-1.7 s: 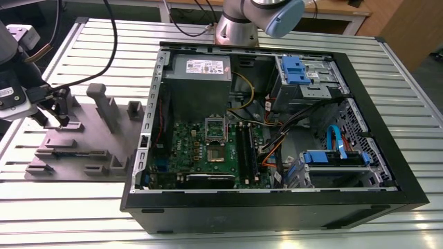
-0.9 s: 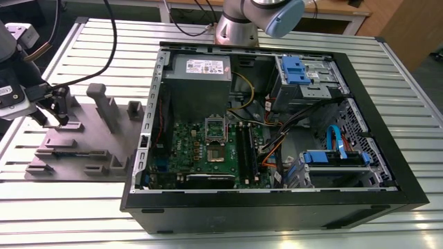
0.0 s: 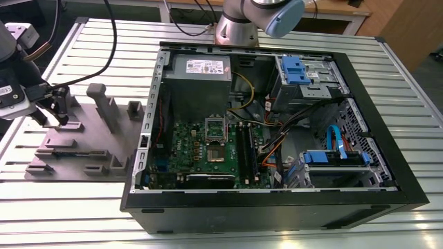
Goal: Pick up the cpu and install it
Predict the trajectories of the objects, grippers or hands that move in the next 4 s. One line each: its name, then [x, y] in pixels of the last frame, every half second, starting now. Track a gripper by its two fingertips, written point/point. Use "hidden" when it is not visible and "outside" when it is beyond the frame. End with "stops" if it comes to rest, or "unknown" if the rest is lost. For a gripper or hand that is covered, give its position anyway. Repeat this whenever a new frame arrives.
square silver CPU chip: [53, 121] [52, 120] [52, 120] [52, 120] [51, 119] [50, 117] [49, 115] [47, 114] [46, 112]
gripper: [66, 128]/[48, 129] [66, 128]/[47, 128] [66, 127]/[47, 128] [65, 127]/[47, 128] [65, 127]/[46, 127] [64, 126]/[45, 126] [63, 124]/[44, 124] [61, 122]/[42, 122] [60, 120]/[40, 120]

